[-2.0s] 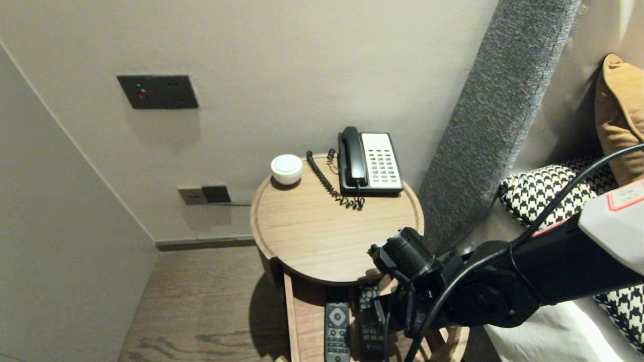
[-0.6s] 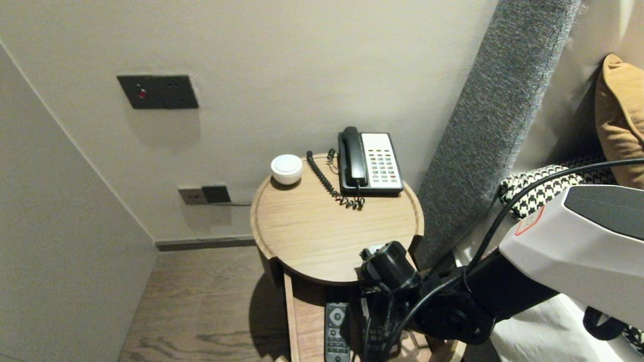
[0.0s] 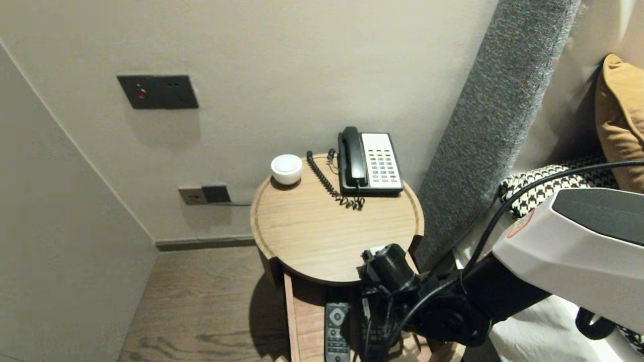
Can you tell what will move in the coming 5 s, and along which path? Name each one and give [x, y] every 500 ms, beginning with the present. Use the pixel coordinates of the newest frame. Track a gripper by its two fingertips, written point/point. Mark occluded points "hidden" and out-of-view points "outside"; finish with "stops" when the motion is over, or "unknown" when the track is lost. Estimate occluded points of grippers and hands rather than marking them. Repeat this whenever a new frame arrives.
black remote with colored buttons: [371, 321] [371, 321] [371, 321] [374, 321] [376, 321] [378, 322] [380, 321] [382, 320] [384, 323] [389, 323] [394, 323]
robot's right gripper: [354, 307]/[398, 297] [355, 311]/[399, 301] [357, 311]/[402, 299] [360, 313]/[400, 302] [372, 313]/[394, 306] [371, 303]/[393, 298] [367, 300]/[389, 295] [368, 309]/[390, 304] [364, 314]/[386, 310] [368, 319]/[390, 315] [372, 317]/[394, 313]

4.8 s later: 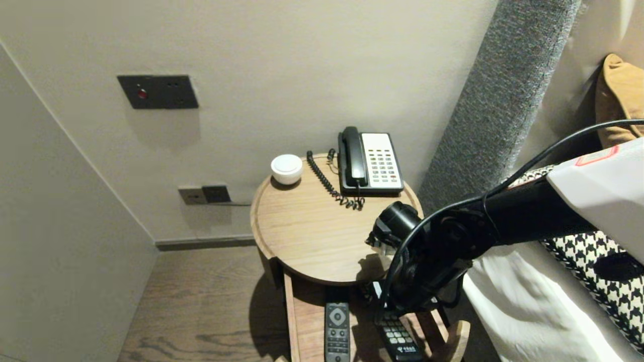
black remote with colored buttons: [391, 322] [398, 325] [405, 334] [416, 348] [439, 352] [441, 318] [424, 270] [412, 254] [396, 248] [379, 242] [369, 238]
robot's right gripper: [371, 319]/[393, 315] [377, 319]/[401, 315] [387, 335]/[411, 330] [398, 353]/[423, 346] [421, 360]/[447, 353] [423, 319]/[449, 314] [408, 265]/[431, 255] [397, 259]/[413, 244] [372, 244]/[387, 232] [361, 245]/[377, 233] [359, 243]/[374, 231]

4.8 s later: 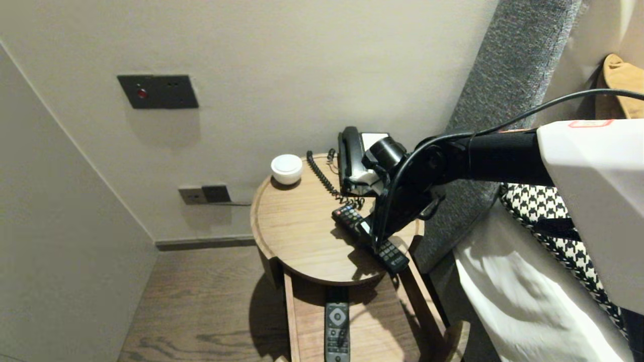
robot's right gripper: [361, 245]/[376, 233] [355, 245]/[377, 228] [356, 234]/[386, 213] [392, 223]/[413, 215] [428, 286]/[430, 286] [425, 346]/[427, 346] [391, 331]/[410, 323] [354, 327]/[390, 310] [340, 324]/[383, 303] [335, 318]/[380, 299] [327, 312]/[372, 296]

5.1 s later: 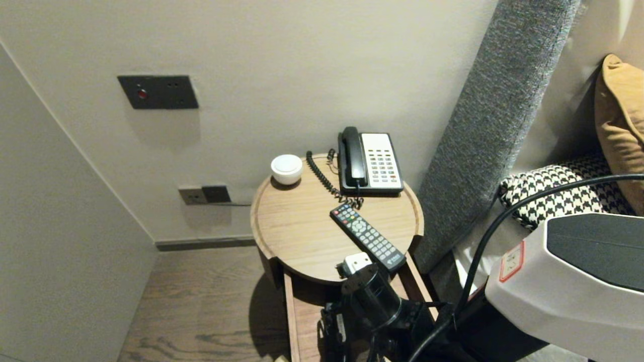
black remote with round navigation pad: [337, 318] [337, 318] hidden hidden hidden hidden [353, 328] [359, 330] [367, 331] [369, 329] [368, 324]
robot's right gripper: [326, 312]/[371, 296] [323, 313]/[367, 298] [319, 312]/[363, 297] [314, 308]/[357, 293] [317, 312]/[359, 296] [332, 314]/[362, 303] [340, 313]/[361, 305] [345, 310]/[366, 302] [346, 309]/[367, 300] [350, 319]/[371, 308] [350, 319]/[370, 306]

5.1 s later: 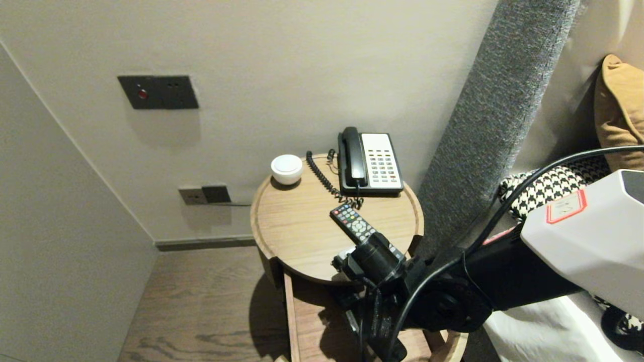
black remote with round navigation pad: [368, 323] [368, 318] [381, 325] [396, 322] [418, 330] [451, 356] [477, 353] [461, 311] [415, 277] [376, 262] [355, 258]
robot's right gripper: [350, 318]/[369, 305] [352, 316]/[371, 302] [367, 326]/[386, 310] [376, 322]/[396, 305] [399, 331]/[420, 313] [432, 357]/[453, 336] [454, 351]/[479, 331] [432, 311]/[458, 292] [387, 274]/[413, 259] [352, 259]/[376, 246] [328, 252]/[349, 241]

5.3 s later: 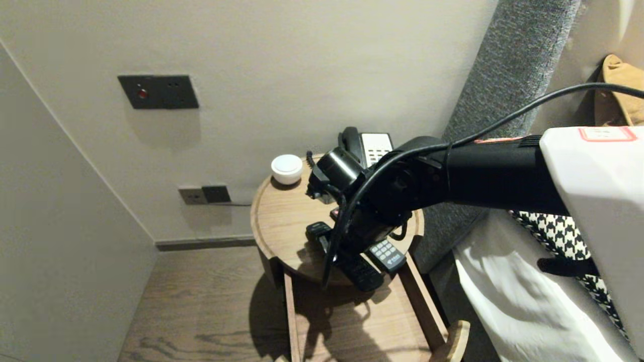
robot's right gripper: [328, 257]/[350, 246] [325, 250]/[346, 240] [320, 248]/[341, 239] [320, 251]/[341, 241] [319, 253]/[340, 243] [319, 254]/[339, 244] [319, 253]/[340, 243] [312, 255]/[347, 236] [316, 236]/[354, 218] [363, 217]/[364, 216] [418, 222]/[420, 222]

